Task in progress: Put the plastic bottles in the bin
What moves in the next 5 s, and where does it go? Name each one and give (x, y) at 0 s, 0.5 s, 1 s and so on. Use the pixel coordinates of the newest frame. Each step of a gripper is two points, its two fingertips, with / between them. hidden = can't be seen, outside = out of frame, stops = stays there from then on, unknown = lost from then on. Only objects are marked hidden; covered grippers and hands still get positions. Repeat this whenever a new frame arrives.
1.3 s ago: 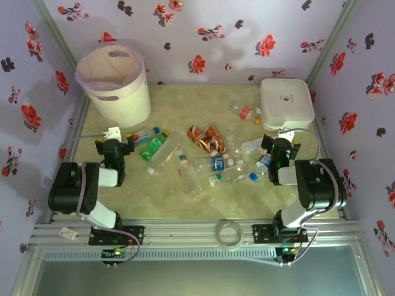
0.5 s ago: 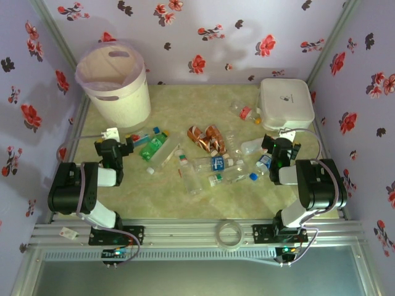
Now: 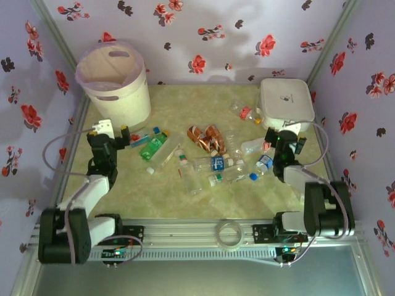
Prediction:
clear bottle with blue cap and blue label: (263, 165) (263, 165) (263, 165) (263, 165) (260, 153) (250, 144) (231, 138) (212, 131) (212, 127) (188, 80) (109, 51)
robot's left gripper: (90, 137)/(113, 130) (103, 132)/(128, 126) (136, 134)/(157, 129) (138, 132)/(159, 126) (144, 129)/(163, 121) (178, 124)/(191, 117) (200, 126)/(210, 118) (204, 125)/(211, 119) (206, 120)/(211, 116) (179, 77)/(187, 74) (94, 52)/(101, 45)
robot's right gripper: (276, 129)/(298, 136) (281, 130)/(303, 139) (260, 165)/(277, 175) (253, 162)/(267, 173) (257, 165)/(267, 172) (234, 141)/(244, 144) (210, 141)/(216, 141) (208, 139)/(214, 138) (207, 140)/(217, 138) (232, 132)/(246, 133) (234, 140)/(249, 143)

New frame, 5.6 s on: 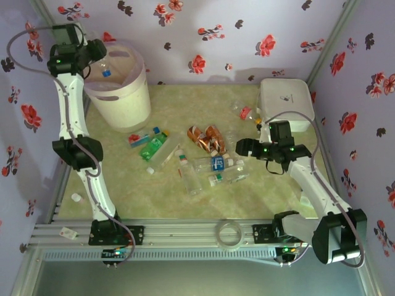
clear bottle with green and white label: (230, 176) (230, 176) (230, 176) (230, 176) (230, 176) (230, 176) (230, 176) (230, 176) (228, 176) (230, 171) (221, 157)
clear bottle with blue label and white cap: (213, 164) (213, 164) (213, 164) (213, 164) (213, 164) (213, 164) (213, 164) (213, 164) (212, 162) (214, 156) (214, 157)
robot's left gripper: (83, 54)/(91, 50) (102, 75)/(110, 73) (106, 85)/(115, 84) (102, 88)/(121, 85) (90, 70)/(111, 66) (80, 69)/(104, 65) (131, 126)/(150, 123) (141, 137)/(158, 132) (142, 135)/(158, 129) (145, 131)/(160, 124) (172, 124)/(185, 115)
robot's right gripper: (238, 145)/(254, 148) (239, 146)/(255, 149) (240, 147)/(256, 150) (241, 147)/(258, 151) (260, 147)/(277, 155) (242, 152)/(260, 154) (229, 172)/(242, 153) (237, 181)/(243, 160) (238, 182)/(242, 168) (242, 179)/(247, 167) (225, 142)/(236, 136)

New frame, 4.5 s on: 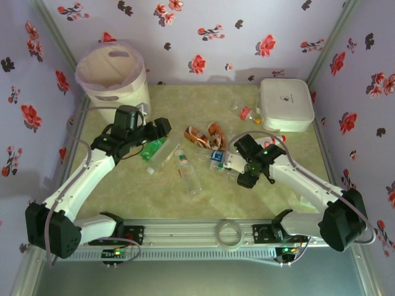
clear bottle with green and white label: (230, 171) (221, 157) (212, 143) (206, 131) (200, 117) (159, 62) (107, 43) (104, 64) hidden hidden hidden
robot's left gripper: (145, 131)/(160, 124) (171, 124)/(184, 115) (187, 116)/(198, 108) (193, 113)/(199, 109) (192, 107)/(197, 103) (140, 46)/(146, 41) (71, 30)/(77, 22) (86, 62)/(95, 58) (105, 82)/(113, 80) (109, 90)/(117, 89) (107, 93)/(121, 91)
robot's right gripper: (242, 179)/(247, 167) (226, 143)/(236, 136) (211, 139)/(222, 133) (207, 142)/(217, 136) (207, 142)/(225, 131) (228, 139)/(250, 135) (231, 146)/(253, 144) (237, 146)/(259, 145) (239, 149)/(262, 148) (245, 148)/(267, 150) (257, 146)/(278, 154)

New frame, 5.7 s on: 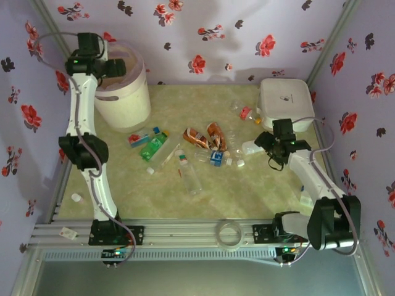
frosted bottle with red cap: (261, 144) (261, 144) (263, 144) (247, 136) (228, 132) (217, 132) (205, 132) (199, 121) (194, 106) (151, 64) (96, 46)
robot's left gripper: (91, 76)/(112, 74) (81, 74)/(106, 71) (105, 100)/(129, 96) (129, 108)/(150, 100) (169, 112)/(186, 105) (185, 118)/(198, 110) (192, 113)/(196, 110) (191, 111)/(194, 108) (177, 87)/(181, 84) (127, 47)/(131, 43) (66, 33)/(71, 27)
robot's right gripper: (262, 140)/(277, 152) (255, 138)/(265, 152) (256, 143)/(262, 151) (255, 138)/(261, 141) (214, 139)/(219, 138) (203, 140)/(209, 137) (201, 140)/(207, 137) (200, 141)/(217, 132) (241, 129)/(260, 132) (246, 135)/(264, 141) (245, 137)/(263, 143)

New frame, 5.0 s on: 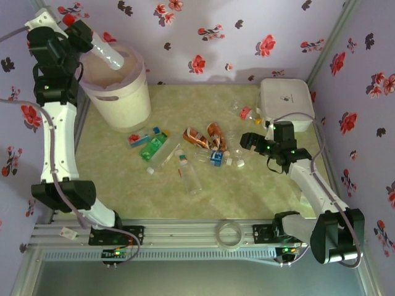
clear bottle with red label and yellow cap: (244, 112) (244, 112) (244, 112) (244, 112) (244, 112) (244, 112) (244, 112) (244, 112) (243, 112) (240, 111) (236, 109)
robot's left gripper: (66, 33)/(71, 28) (82, 50)/(88, 47) (97, 76)/(102, 74) (105, 90)/(110, 89) (101, 93)/(117, 89) (94, 82)/(113, 76) (74, 62)/(97, 54) (95, 106)/(117, 98) (106, 121)/(126, 113) (107, 118)/(128, 110) (109, 117)/(129, 108)
robot's right gripper: (245, 137)/(263, 143) (245, 138)/(264, 144) (246, 140)/(264, 146) (246, 140)/(265, 147) (248, 142)/(267, 148) (250, 146)/(268, 149) (245, 116)/(263, 112) (238, 114)/(253, 106) (239, 118)/(253, 111) (240, 121)/(251, 117) (242, 121)/(250, 118)

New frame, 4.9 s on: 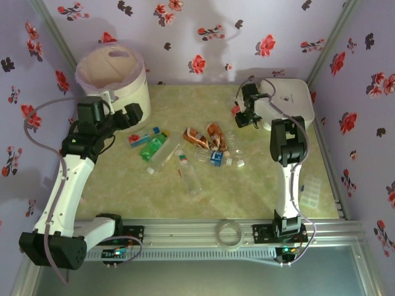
clear bottle with red label and yellow cap: (236, 110) (237, 108) (238, 107) (238, 106) (239, 104) (229, 111) (219, 117) (205, 104) (154, 60) (103, 51) (108, 71)
robot's left gripper: (108, 118)/(128, 109) (111, 116)/(130, 107) (111, 116)/(130, 107) (111, 116)/(131, 107) (141, 111)/(157, 100) (192, 115)/(205, 104) (202, 111)/(209, 104) (199, 98)/(206, 92) (137, 47)/(145, 40) (77, 46)/(86, 36) (88, 73)/(99, 67)
robot's right gripper: (241, 122)/(250, 119) (243, 119)/(251, 117) (241, 120)/(250, 117) (243, 121)/(248, 119) (238, 120)/(244, 119) (217, 137)/(223, 135) (214, 138)/(219, 137) (211, 135)/(229, 130) (229, 138)/(248, 137) (231, 142)/(250, 141) (234, 147)/(253, 147)

